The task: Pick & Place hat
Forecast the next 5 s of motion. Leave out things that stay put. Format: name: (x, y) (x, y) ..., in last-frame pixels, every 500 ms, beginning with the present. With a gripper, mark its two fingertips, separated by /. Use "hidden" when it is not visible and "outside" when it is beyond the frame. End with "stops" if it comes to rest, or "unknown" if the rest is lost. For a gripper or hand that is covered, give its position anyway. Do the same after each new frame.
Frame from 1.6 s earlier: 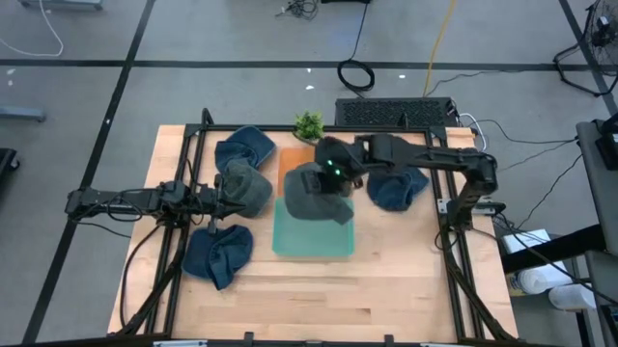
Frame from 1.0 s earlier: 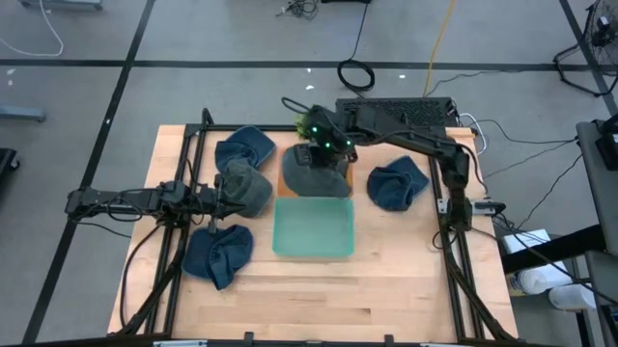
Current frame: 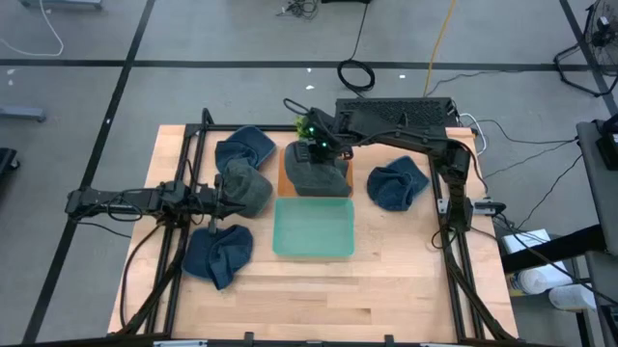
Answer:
robot's right gripper: (312, 162)/(312, 162) (313, 169)/(313, 169) (315, 177)/(315, 177) (305, 179)/(310, 178) (301, 178)/(311, 178) (304, 174)/(315, 173) (307, 170)/(316, 168) (309, 184)/(319, 178) (315, 207)/(321, 197) (332, 208)/(341, 197) (348, 194)/(360, 183)

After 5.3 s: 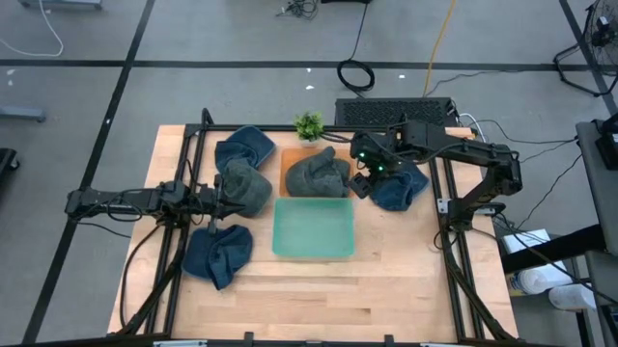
robot's right gripper: (360, 187)/(373, 176) (374, 184)/(387, 172) (374, 190)/(386, 179) (370, 196)/(381, 185) (372, 203)/(382, 191) (373, 206)/(383, 194) (377, 205)/(381, 200) (379, 203)/(379, 203) (390, 198)/(390, 198) (402, 184)/(402, 184) (409, 174)/(409, 174)

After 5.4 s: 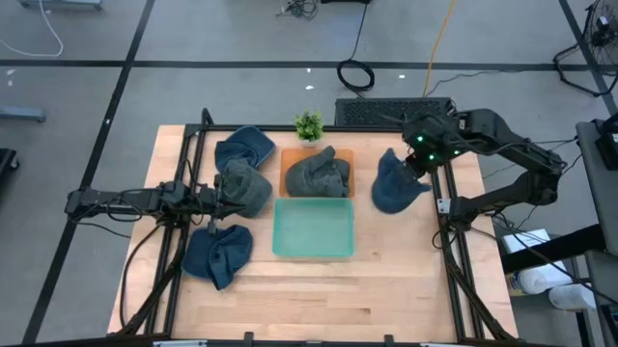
blue cap: (397, 183) (392, 180) (388, 181) (360, 195) (336, 204) (314, 213) (299, 219) (299, 223) (313, 230) stops
robot's right gripper: (405, 172)/(405, 172) (406, 163)/(406, 163) (396, 166)/(396, 166) (360, 182)/(360, 182) (321, 194)/(321, 194) (302, 200)/(302, 200) (300, 204)/(300, 204) (300, 209)/(300, 209) (310, 223)/(310, 223) (322, 229)/(322, 229) (320, 230)/(320, 230)

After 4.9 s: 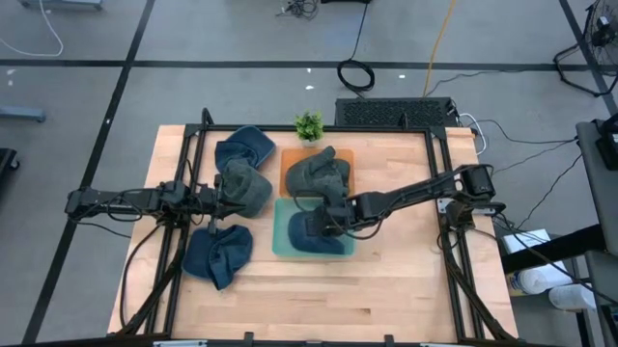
robot's left gripper: (245, 207)/(245, 209) (245, 207)/(245, 209) (245, 207)/(245, 209) (246, 207)/(245, 209) (245, 207)/(245, 209) (245, 207)/(245, 209) (246, 207)/(245, 209) (246, 207)/(245, 209) (244, 203)/(243, 206) (235, 195)/(234, 197) (231, 193)/(230, 195)
robot's right gripper: (321, 229)/(321, 229) (318, 233)/(327, 231) (314, 234)/(331, 230) (309, 227)/(325, 220) (322, 238)/(337, 227) (338, 242)/(345, 224) (340, 246)/(338, 224) (337, 245)/(329, 224) (331, 245)/(325, 223) stops

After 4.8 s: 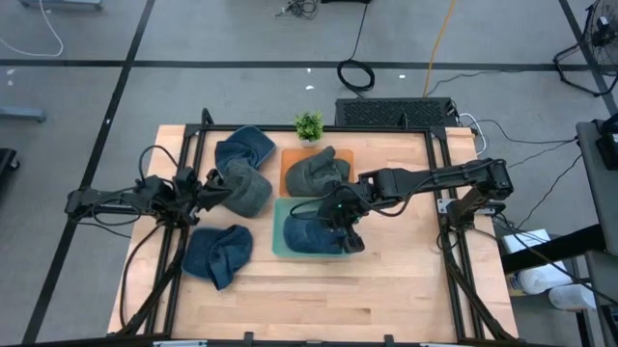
robot's left gripper: (231, 193)/(230, 194) (223, 188)/(221, 190) (221, 174)/(220, 184) (222, 171)/(222, 189) (214, 183)/(217, 200) (205, 192)/(208, 210) (207, 202)/(207, 218) (210, 214)/(210, 230) (210, 222)/(210, 237) (216, 226)/(215, 241) (214, 229)/(214, 242)

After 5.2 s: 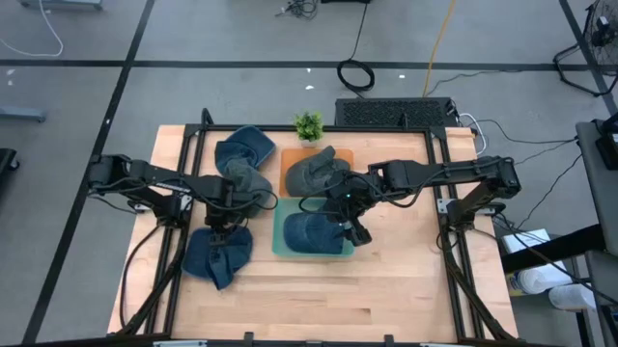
blue cap: (218, 254) (218, 255) (228, 237) (238, 214) (247, 177) (248, 158) (249, 150) (255, 151) (268, 161) (274, 169) (280, 173)
robot's left gripper: (214, 232)/(214, 241) (213, 241)/(213, 242) (224, 232)/(224, 233) (224, 201)/(224, 202) (228, 165)/(229, 166) (228, 145)/(228, 146) (230, 140)/(230, 141) (235, 144)/(235, 144) (245, 146)/(245, 146) (248, 150)/(249, 151) (254, 160)/(254, 161)
robot's right gripper: (333, 237)/(323, 215) (330, 237)/(320, 215) (317, 231)/(314, 208) (309, 216)/(309, 199) (299, 187)/(300, 185) (298, 184)/(299, 181) (298, 185)/(296, 162) (295, 167)/(299, 138) (294, 167)/(298, 139) (296, 168)/(298, 148) (298, 158)/(298, 158)

